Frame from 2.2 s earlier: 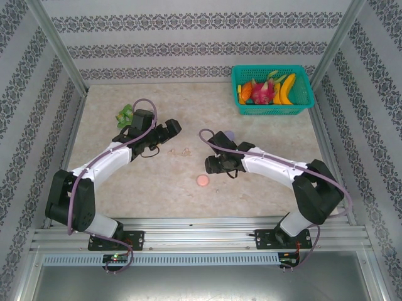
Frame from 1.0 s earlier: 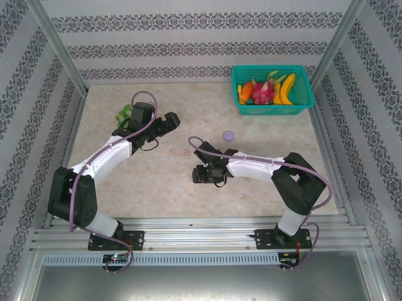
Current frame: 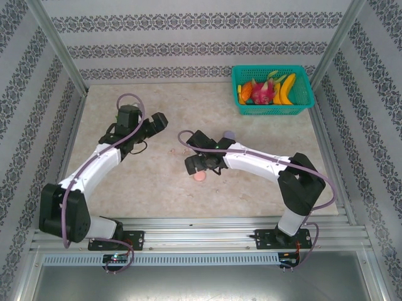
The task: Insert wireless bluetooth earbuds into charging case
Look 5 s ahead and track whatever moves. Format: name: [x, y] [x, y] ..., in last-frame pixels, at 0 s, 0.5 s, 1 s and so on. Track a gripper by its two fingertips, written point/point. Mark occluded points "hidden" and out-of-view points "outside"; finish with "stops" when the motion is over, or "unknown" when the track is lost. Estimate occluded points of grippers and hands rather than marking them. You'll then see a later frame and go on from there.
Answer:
pink round earbud charging case: [199, 176] [199, 176] [199, 176] [199, 176] hidden hidden hidden hidden hidden [215, 142] hidden
robot's left gripper: [146, 129]/[164, 119] [138, 139]/[155, 127] [142, 143]/[156, 130] [141, 141]/[156, 128] [140, 142]/[155, 129] [140, 142]/[155, 129] [140, 142]/[155, 129] [141, 144]/[156, 132] [166, 154]/[181, 147] [191, 155]/[203, 154] [201, 149]/[210, 147]
robot's right gripper: [191, 165]/[211, 158] [198, 148]/[219, 145] [189, 175]/[204, 169] [190, 175]/[204, 170] [193, 175]/[205, 172] [192, 175]/[206, 174] [192, 175]/[205, 175] [196, 175]/[207, 175] [211, 151]/[221, 155] [212, 139]/[219, 145] [210, 135]/[216, 143]

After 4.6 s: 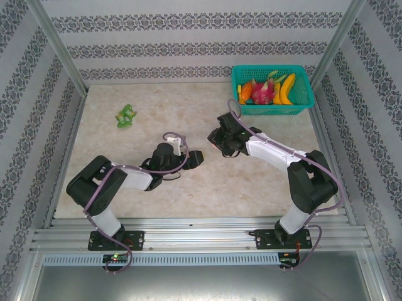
pink round earbud charging case: [215, 142] hidden hidden hidden hidden hidden [201, 130] [203, 134] [202, 135] [202, 133] [203, 132]
robot's left gripper: [194, 155]/[205, 154] [203, 146]/[211, 145] [208, 141]/[215, 140] [211, 140]/[216, 139] [214, 139]/[216, 139] [210, 139]/[211, 139] [201, 132]/[203, 132] [203, 136]/[204, 136] [202, 136]/[203, 136] [202, 133]/[203, 134] [204, 132]/[205, 132]
robot's right gripper: [211, 137]/[218, 144] [209, 134]/[215, 142] [208, 133]/[213, 141] [208, 133]/[213, 141] [210, 133]/[215, 141] [223, 116]/[232, 130] [221, 134]/[231, 138] [207, 135]/[216, 137] [211, 133]/[219, 135] [214, 133]/[221, 135] [210, 133]/[215, 134]

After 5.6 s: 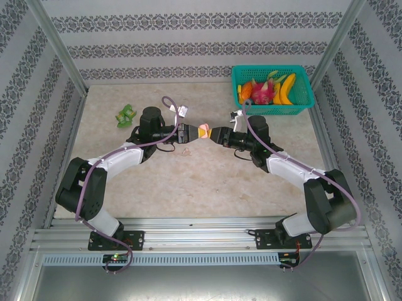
pink round earbud charging case: [203, 131] [203, 131] [205, 131] [207, 129] [211, 126] [209, 130] [206, 134] [205, 134] [204, 133] [204, 134] [196, 134]
robot's left gripper: [204, 132]/[205, 132] [204, 132]/[205, 132] [204, 132]/[206, 132] [200, 126]/[207, 128] [191, 105]/[204, 114] [194, 125]/[203, 133] [198, 131]/[203, 136] [200, 134]/[204, 138] [203, 137]/[206, 139] [205, 138]/[206, 138] [197, 137]/[199, 138]
robot's right gripper: [207, 131]/[211, 132] [206, 131]/[209, 132] [207, 132]/[207, 132] [209, 131]/[209, 131] [215, 121]/[215, 121] [214, 124]/[214, 124] [209, 130]/[209, 130] [209, 129]/[209, 129] [209, 129]/[209, 129] [208, 130]/[211, 127] [218, 128]/[228, 122]

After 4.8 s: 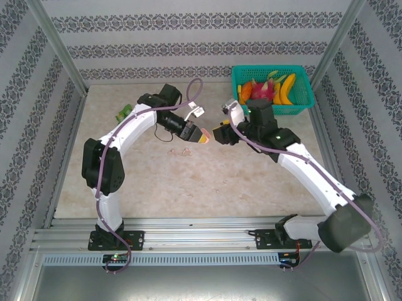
pink round earbud charging case: [203, 136] [181, 126] [156, 114] [135, 104] [129, 103] stops
robot's left gripper: [203, 140]/[204, 141] [187, 128]/[190, 130] [156, 107]/[159, 107] [136, 107]/[140, 107] stops
robot's right gripper: [213, 128]/[221, 122] [218, 130]/[229, 130] [185, 133]/[197, 138] [157, 137]/[168, 141] [164, 143]/[174, 145] [166, 147]/[175, 149] [168, 149]/[176, 150] [171, 149]/[177, 150] [172, 150]/[176, 150] [170, 150]/[173, 150] [168, 155]/[172, 154]

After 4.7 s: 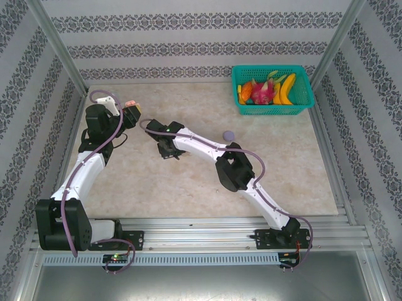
robot's right gripper: [169, 152]/[173, 151] [169, 158]/[172, 156] [166, 160]/[174, 158] [164, 155]/[172, 152] [169, 159]/[177, 156] [168, 162]/[176, 159] [169, 164]/[178, 161] [169, 157]/[179, 155] [169, 160]/[178, 159] [171, 160]/[178, 160] [172, 160]/[177, 160]

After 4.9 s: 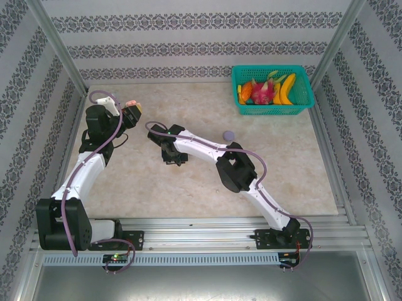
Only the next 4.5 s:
pink round earbud charging case: [132, 105] [132, 107] [133, 108] [153, 118] [174, 129] [190, 132] [199, 125] [204, 121] stops
robot's left gripper: [136, 108]/[139, 107] [136, 108]/[139, 107] [137, 111]/[140, 109] [141, 121]/[144, 120] [176, 136]/[178, 137] [196, 138]/[198, 141] [201, 128]/[204, 131] [208, 121]/[210, 125] stops
robot's right gripper: [172, 160]/[178, 160] [173, 160]/[176, 159] [177, 159]/[181, 158] [190, 150]/[194, 150] [206, 125]/[210, 125] [211, 115]/[215, 114] [209, 113]/[214, 112] [207, 112]/[211, 111] stops

